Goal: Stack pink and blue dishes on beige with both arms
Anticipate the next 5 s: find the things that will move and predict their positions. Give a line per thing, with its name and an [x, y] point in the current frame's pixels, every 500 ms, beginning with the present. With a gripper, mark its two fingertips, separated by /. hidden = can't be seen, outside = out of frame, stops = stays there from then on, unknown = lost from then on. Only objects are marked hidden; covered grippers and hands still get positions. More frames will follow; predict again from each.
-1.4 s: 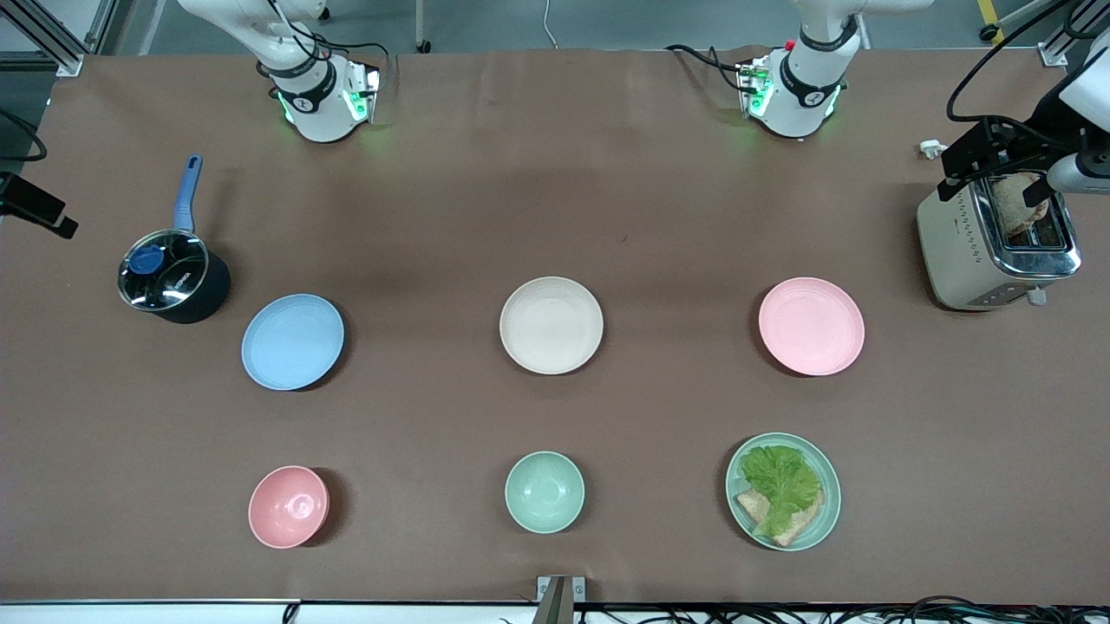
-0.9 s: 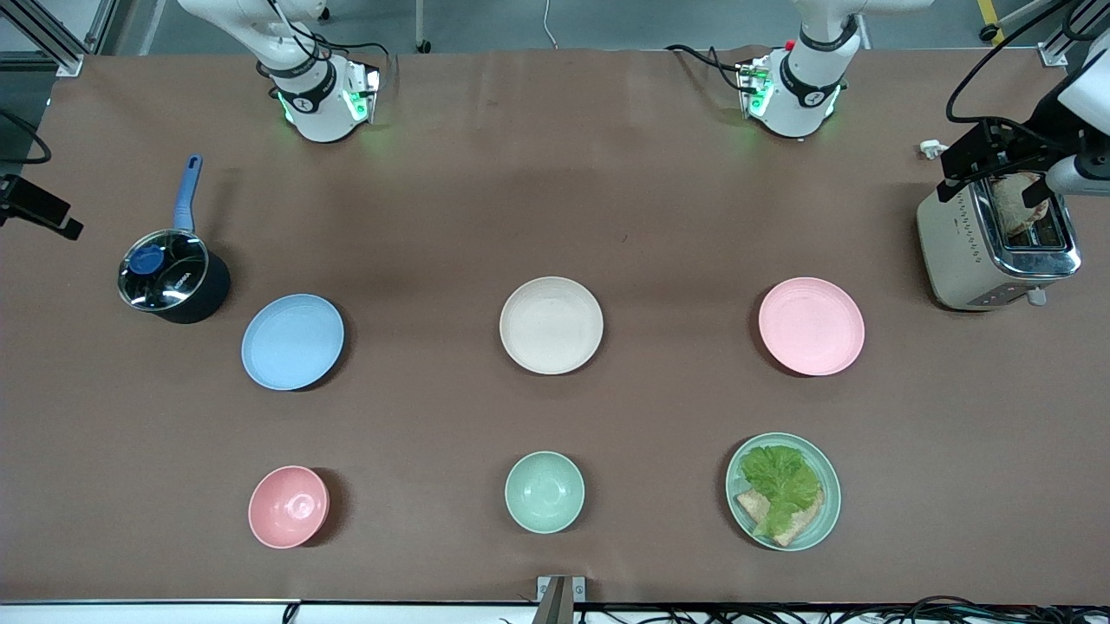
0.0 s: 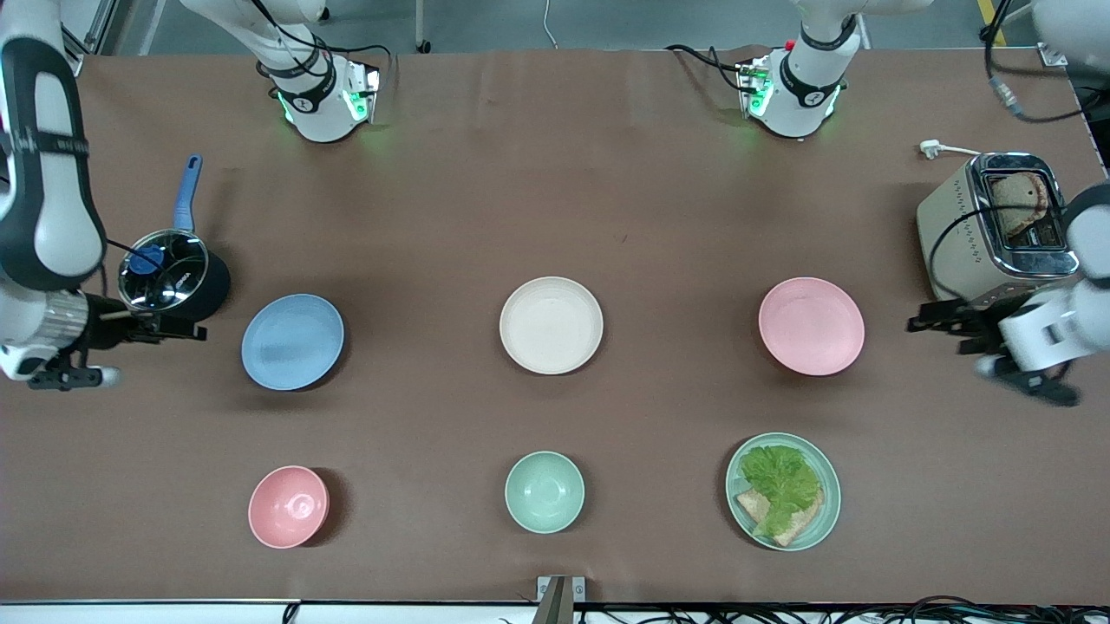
blue plate: [293, 341] [293, 341] [293, 341] [285, 339] [301, 334] [337, 326] [381, 318] [432, 314] [512, 307] [548, 314] [550, 322]
pink plate: [812, 326] [812, 326] [812, 326] [806, 327] [730, 331] [596, 336] [555, 327] stops
robot's left gripper: [909, 327]/[956, 348] [859, 345]/[895, 361] [845, 338]/[862, 344] [860, 345]/[863, 346] [770, 325]/[772, 326] [635, 330]/[638, 330] [599, 322]/[611, 321] [602, 321]/[647, 319] [705, 325]/[763, 327] [856, 284]/[925, 293] [969, 195]/[1046, 205]
robot's right gripper: [161, 339]/[203, 335] [208, 355]/[244, 349] [244, 345]/[268, 339] [254, 342]/[256, 341] [208, 329]/[209, 329] [279, 321]/[281, 322] [329, 314]/[331, 314] [377, 313]/[380, 312] [463, 308]/[465, 308] [499, 312]/[502, 312] [493, 315]/[506, 314]

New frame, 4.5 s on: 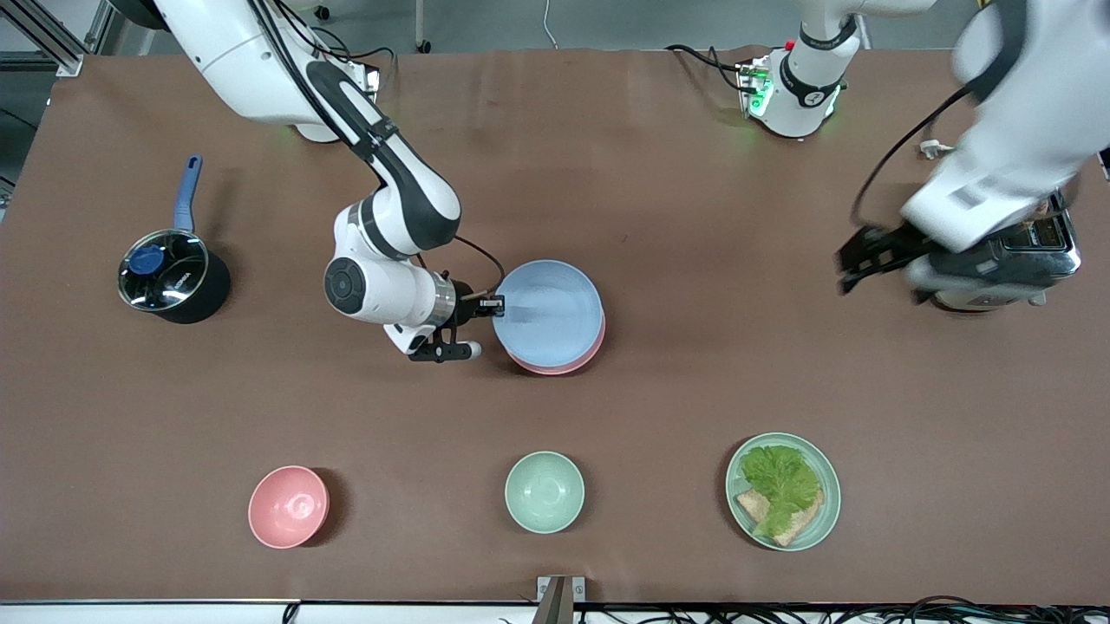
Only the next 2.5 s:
robot's left gripper: [843, 291]/[911, 300] [966, 198]/[1043, 207] [971, 177]/[1056, 186] [969, 192]/[1052, 196] stops
robot's right gripper: [499, 311]/[501, 311] [495, 315]/[505, 314] [408, 333]/[452, 325] [198, 320]/[260, 322] [53, 233]/[122, 244] [35, 216]/[104, 229]

